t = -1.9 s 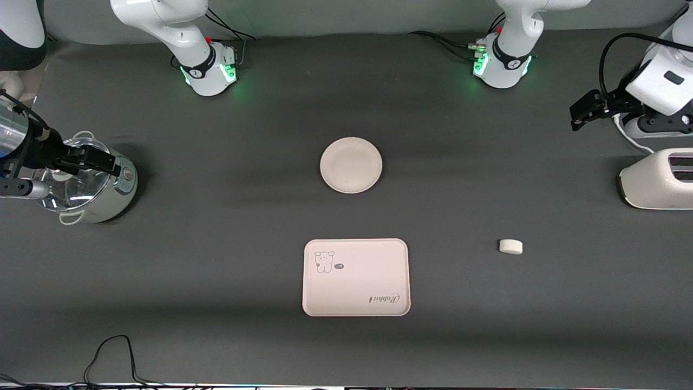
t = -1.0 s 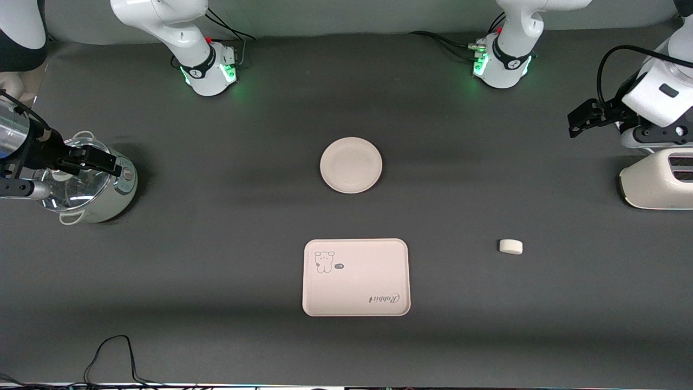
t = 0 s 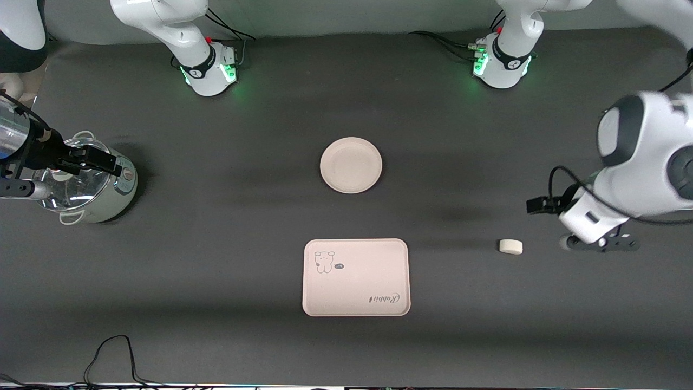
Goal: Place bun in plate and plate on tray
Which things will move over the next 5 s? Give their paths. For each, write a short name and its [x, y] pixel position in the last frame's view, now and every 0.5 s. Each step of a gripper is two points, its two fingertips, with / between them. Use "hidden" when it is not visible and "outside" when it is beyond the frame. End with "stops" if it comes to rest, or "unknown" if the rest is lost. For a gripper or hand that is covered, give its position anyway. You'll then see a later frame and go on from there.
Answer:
small white bun: [511, 247] [511, 247] [511, 247] hidden [523, 242] [546, 218] hidden hidden hidden hidden [350, 172]
robot's left gripper: [532, 210]/[571, 211] [510, 240]/[541, 238] [500, 250]/[528, 248] [499, 247]/[519, 245] [515, 238]/[525, 238] [532, 212]/[546, 211] [433, 197]/[447, 194] [358, 185]/[370, 180] [348, 173]/[361, 168] [339, 174]/[363, 163] [402, 188]/[433, 176]
robot's right gripper: [80, 171]/[119, 172] [81, 171]/[119, 172] [85, 173]/[123, 174] [124, 187]/[157, 187] [172, 197]/[205, 192] [194, 204]/[226, 199] [222, 211]/[252, 206] [226, 209]/[256, 206] [227, 208]/[258, 205] [231, 206]/[262, 203] [235, 203]/[266, 198]

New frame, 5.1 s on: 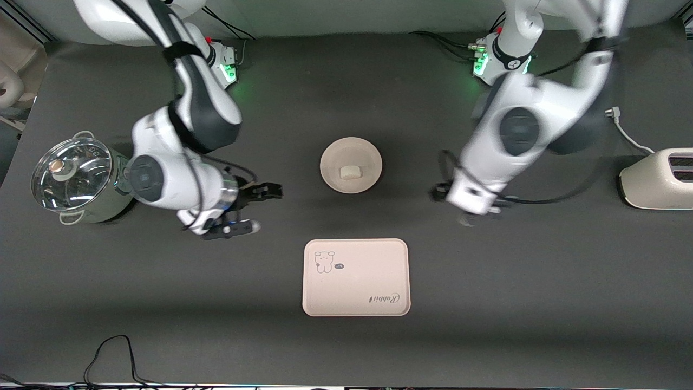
small white bun: [350, 172] [350, 172] [350, 172] [350, 176] [351, 184] [357, 205] [358, 258] [346, 284] [346, 285] [345, 277] [345, 275]
round beige plate: [351, 165] [351, 165] [351, 165] [351, 168] [354, 175] [361, 194] [363, 247] [353, 275] [357, 280] stops
robot's left gripper: [442, 198]/[476, 187] [539, 200]/[578, 189] [582, 183]/[623, 171] [585, 180]/[628, 170] [613, 170]/[658, 163] [613, 168]/[659, 162] [610, 172]/[656, 166] stops
robot's right gripper: [249, 201]/[279, 196] [291, 193]/[318, 187] [309, 185]/[333, 179] [318, 179]/[326, 177] [322, 177]/[323, 176] [326, 191]/[327, 191] [327, 257]/[328, 257] [319, 273]/[320, 272] [311, 275]/[327, 273] [228, 277]/[258, 273] [141, 222]/[177, 218]

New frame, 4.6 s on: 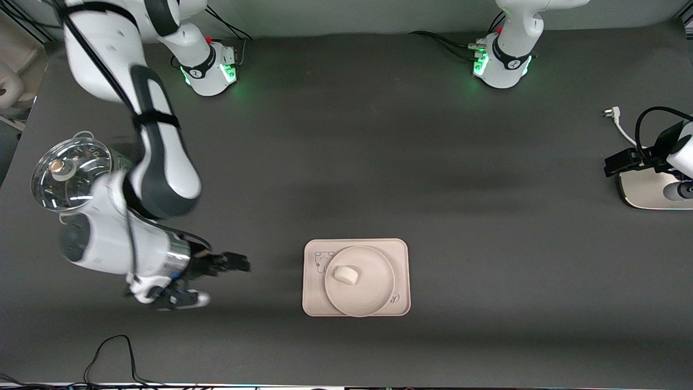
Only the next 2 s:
robot's left gripper: [608, 173]/[654, 169] [609, 172]/[655, 168] [601, 163]/[648, 161] [598, 158]/[644, 156] [598, 158]/[644, 156]
robot's right gripper: [216, 270]/[246, 266] [129, 212]/[166, 208] [92, 157]/[131, 155] [95, 142]/[133, 141] [98, 143]/[136, 142]

